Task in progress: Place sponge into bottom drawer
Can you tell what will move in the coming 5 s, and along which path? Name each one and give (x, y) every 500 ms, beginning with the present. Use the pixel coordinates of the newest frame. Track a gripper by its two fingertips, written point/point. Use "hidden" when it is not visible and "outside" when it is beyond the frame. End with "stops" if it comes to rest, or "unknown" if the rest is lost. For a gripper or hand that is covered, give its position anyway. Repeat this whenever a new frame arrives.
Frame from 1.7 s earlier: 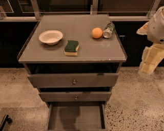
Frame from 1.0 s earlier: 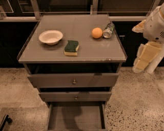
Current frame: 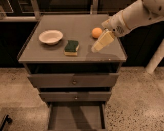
robot gripper: (94, 50)/(102, 24) (95, 50)/(104, 24) (92, 50)/(100, 24) (86, 49)/(94, 25) (81, 50)/(89, 30) (75, 52)/(83, 33) (71, 53)/(79, 36) (70, 54)/(77, 37) (70, 55)/(78, 38) stops

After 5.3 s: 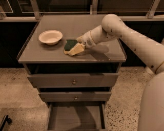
green and yellow sponge: (71, 47) (71, 47) (74, 47) (79, 51) (83, 58) (84, 62) (87, 73) (90, 83) (92, 87) (93, 95) (95, 102)
robot gripper: (70, 54)/(76, 40) (70, 54)/(76, 39) (73, 54)/(79, 41) (78, 59)/(86, 45) (80, 68)/(90, 52) (81, 72)/(91, 57) (84, 82)/(94, 70) (87, 92)/(98, 80) (89, 96)/(99, 85) (89, 103)/(100, 94) (91, 111)/(101, 102)

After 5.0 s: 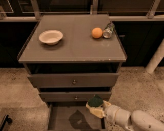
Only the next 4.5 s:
green and yellow sponge: (95, 102) (94, 106) (93, 107) (93, 113) (91, 116) (88, 117) (85, 119) (84, 120) stops
robot gripper: (91, 111)/(101, 102) (91, 114)/(100, 106) (89, 115)/(99, 108) (90, 120)/(99, 114) (88, 122)/(96, 117) (85, 122)/(92, 118) (81, 123)/(89, 120) (81, 124)/(88, 121) stops

